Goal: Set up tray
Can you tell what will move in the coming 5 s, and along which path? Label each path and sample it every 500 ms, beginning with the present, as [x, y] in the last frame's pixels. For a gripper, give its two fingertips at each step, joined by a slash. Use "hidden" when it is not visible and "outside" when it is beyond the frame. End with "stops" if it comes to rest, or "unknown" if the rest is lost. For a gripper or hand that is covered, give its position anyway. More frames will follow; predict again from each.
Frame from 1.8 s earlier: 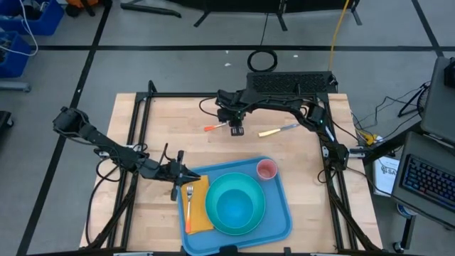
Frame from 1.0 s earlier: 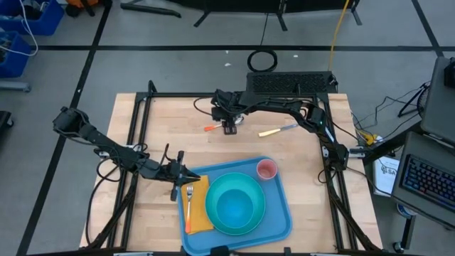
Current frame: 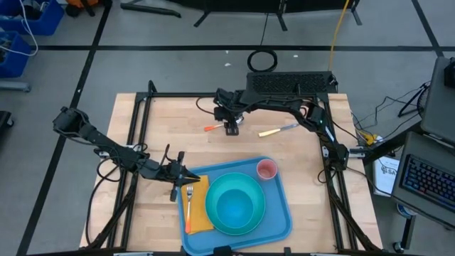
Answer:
spoon with orange handle: [225, 124] [225, 124] [225, 124] [225, 124] [225, 124] [225, 124] [223, 124] [222, 124] [220, 125] [217, 126] [214, 126]
robot's left gripper: [200, 179]/[200, 181] [200, 179]/[200, 181] [200, 181]/[199, 183] [198, 185]/[198, 187] stops
robot's right gripper: [225, 125]/[225, 118] [225, 126]/[225, 119] [227, 115]/[230, 109] [237, 111]/[243, 109] [241, 117]/[247, 116] [240, 118]/[246, 116] [238, 117]/[243, 116] [237, 119]/[241, 119] [238, 118]/[238, 118] [235, 117]/[235, 117] [232, 114]/[232, 114]

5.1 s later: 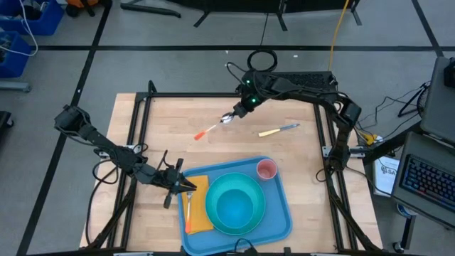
spoon with orange handle: [214, 127] [214, 143] [214, 159] [213, 173] [210, 183] [208, 193] [205, 196] [203, 200] [199, 202] stops
robot's left gripper: [197, 188]/[196, 190] [197, 189]/[196, 191] [192, 198]/[191, 200] [191, 199]/[190, 201] [191, 199]/[190, 201] [190, 202]/[189, 204] stops
robot's right gripper: [232, 114]/[232, 114] [232, 131]/[232, 131] [228, 141]/[228, 141] [223, 151]/[223, 151] [221, 158]/[221, 158] [212, 167]/[212, 167] [208, 172]/[208, 172] [204, 175]/[204, 175] [202, 177]/[202, 177] stops

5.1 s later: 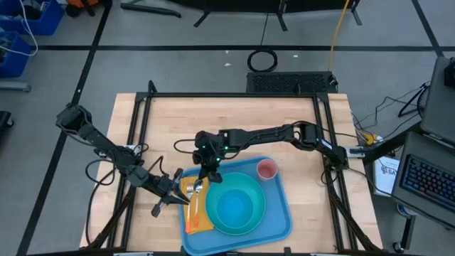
robot's left gripper: [190, 203]/[188, 205] [190, 203]/[188, 205] [190, 203]/[188, 205] [190, 203]/[188, 205] [190, 203]/[188, 205] [191, 201]/[190, 203] [195, 191]/[195, 192] [199, 175]/[199, 175] [193, 174]/[193, 174] [198, 184]/[198, 184] [196, 184]/[196, 184]
robot's right gripper: [199, 179]/[199, 179] [199, 179]/[199, 179] [199, 179]/[199, 179] [198, 179]/[198, 178] [197, 177]/[196, 175] [191, 175]/[191, 174] [200, 187]/[200, 187] [232, 188]/[232, 188] [241, 186]/[241, 186] [243, 194]/[243, 194] [245, 198]/[245, 198]

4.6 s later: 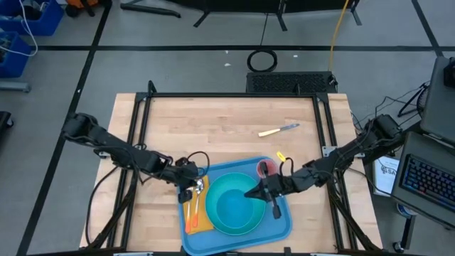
robot's left gripper: [198, 184]/[198, 184] [196, 184]/[196, 184] [196, 182]/[196, 182] [194, 181]/[194, 181] [195, 184]/[195, 184] [194, 201]/[194, 201] [194, 204]/[194, 204] [193, 208]/[193, 208] stops

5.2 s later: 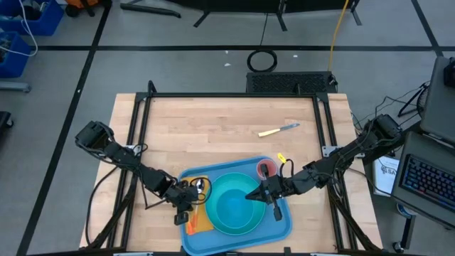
robot's left gripper: [193, 210]/[193, 210] [198, 196]/[198, 196] [202, 180]/[202, 181] [199, 176]/[200, 181] [198, 172]/[199, 178] [198, 174]/[199, 180] [200, 175]/[200, 181] stops

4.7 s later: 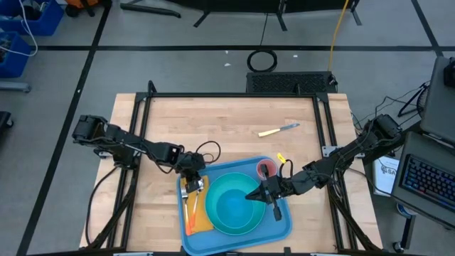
robot's left gripper: [199, 177]/[199, 178] [199, 178]/[199, 178] [200, 177]/[200, 177] [199, 178]/[199, 178] [197, 180]/[197, 180] [193, 181]/[193, 182] [192, 180]/[192, 180] [193, 182]/[195, 185] [194, 181]/[196, 183] [196, 174]/[198, 178] [196, 168]/[197, 171]
robot's right gripper: [245, 198]/[245, 198] [245, 198]/[245, 198] [245, 198]/[245, 198] [246, 198]/[246, 198] [246, 198]/[246, 198] [246, 198]/[246, 198] [246, 198]/[246, 198] [246, 198]/[246, 198] [246, 198]/[246, 198] [241, 178]/[241, 178] [244, 141]/[244, 141]

